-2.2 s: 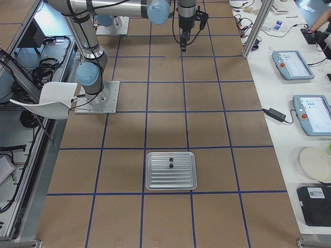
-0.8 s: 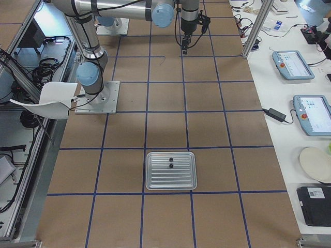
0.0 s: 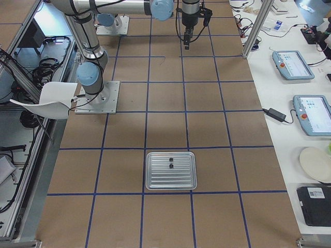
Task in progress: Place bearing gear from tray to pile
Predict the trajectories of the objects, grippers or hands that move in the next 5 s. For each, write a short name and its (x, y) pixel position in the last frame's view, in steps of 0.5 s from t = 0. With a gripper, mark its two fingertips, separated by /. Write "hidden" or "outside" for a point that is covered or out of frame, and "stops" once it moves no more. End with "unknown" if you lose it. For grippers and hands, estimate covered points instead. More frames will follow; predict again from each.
robot's right gripper: (190, 39)/(187, 50) (188, 37)/(186, 47) (189, 55)/(188, 66) (184, 82)/(188, 95) (184, 118)/(192, 131) (181, 149)/(191, 162) (177, 157)/(186, 170) (169, 163)/(181, 172) (167, 165)/(178, 171) (167, 164)/(177, 170) (170, 166)/(174, 168)

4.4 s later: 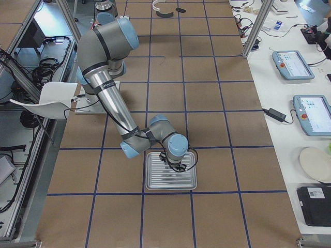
small black bearing gear: (171, 166) (172, 165) (172, 164) (174, 155) (180, 125) (183, 91) (183, 72) (186, 58) (188, 50) (188, 54) (188, 54)
robot's left gripper: outside outside outside outside outside outside/(177, 1) outside/(175, 0) outside outside/(172, 1) outside/(173, 4) (178, 3)/(180, 9)
robot's right gripper: (167, 164)/(177, 170) (170, 166)/(174, 168) (170, 166)/(174, 169) (174, 157)/(177, 160) (177, 122)/(180, 125) (182, 85)/(183, 88) (185, 64)/(185, 66) (189, 50)/(188, 52) (188, 46)/(188, 48) (191, 42)/(189, 49) (193, 43)/(192, 52)

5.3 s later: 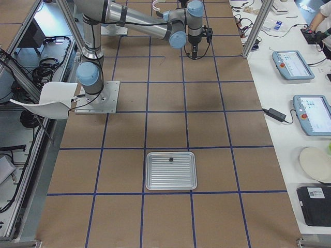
small black bearing gear: (188, 54) (188, 54) hidden (188, 54) (188, 54) (188, 54) (188, 54) (189, 51) (194, 31) hidden hidden
small black bearing gear: (171, 160) (171, 160) (171, 160) (171, 160) (171, 160) (171, 160) (171, 160) (171, 160) (170, 158) (173, 141) (178, 109)
robot's left gripper: (183, 11)/(184, 18) (187, 26)/(187, 33) (190, 37)/(188, 44) (191, 44)/(188, 51) (189, 48)/(187, 54) (188, 50)/(186, 54) (188, 50)/(187, 55) (188, 51)/(187, 53) (193, 33)/(193, 35) (197, 9)/(197, 11) outside
robot's right gripper: (194, 49)/(194, 58) (194, 65)/(196, 74) (190, 94)/(193, 104) (179, 129)/(186, 139) (173, 150)/(183, 157) (170, 156)/(180, 162) (168, 159)/(178, 165) (169, 162)/(173, 165) (169, 161)/(172, 163) (170, 147)/(173, 150) (181, 106)/(182, 109)

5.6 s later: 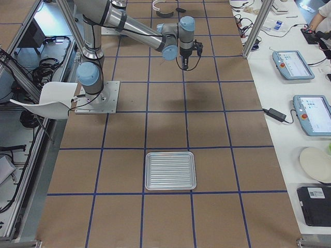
small black bearing gear: (185, 69) (188, 52) (187, 51) stops
robot's left gripper: outside (170, 4)/(171, 5) (168, 5)/(168, 7) (167, 6)/(167, 8) outside/(172, 4) outside/(184, 4) (189, 10)/(190, 16) (189, 27)/(188, 34) (189, 38)/(187, 45) (187, 44)/(185, 51) (185, 47)/(184, 52)
robot's right gripper: (185, 69)/(185, 72) (189, 52)/(188, 54) (188, 47)/(187, 50) (193, 42)/(191, 51) (194, 42)/(194, 52) (188, 36)/(189, 47) (185, 34)/(185, 44) (185, 31)/(186, 41) (184, 30)/(185, 40) (182, 31)/(183, 42) (182, 31)/(183, 42)

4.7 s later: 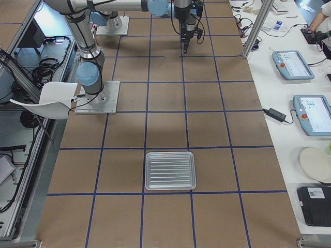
small black bearing gear: (186, 51) (186, 48) (186, 46) (187, 44) (189, 36) hidden hidden hidden hidden hidden hidden
robot's left gripper: (186, 45)/(185, 51) (185, 47)/(184, 52) (185, 48)/(184, 50) (186, 43)/(186, 45) (189, 26)/(189, 27) (187, 6)/(187, 8) outside (171, 2)/(171, 3) (168, 4)/(168, 5) stops

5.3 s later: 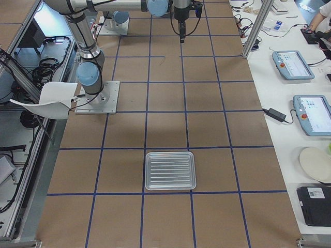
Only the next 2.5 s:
robot's left gripper: (168, 6)/(168, 7) (168, 2)/(169, 6) outside/(174, 0) outside outside/(183, 1) outside/(180, 1)

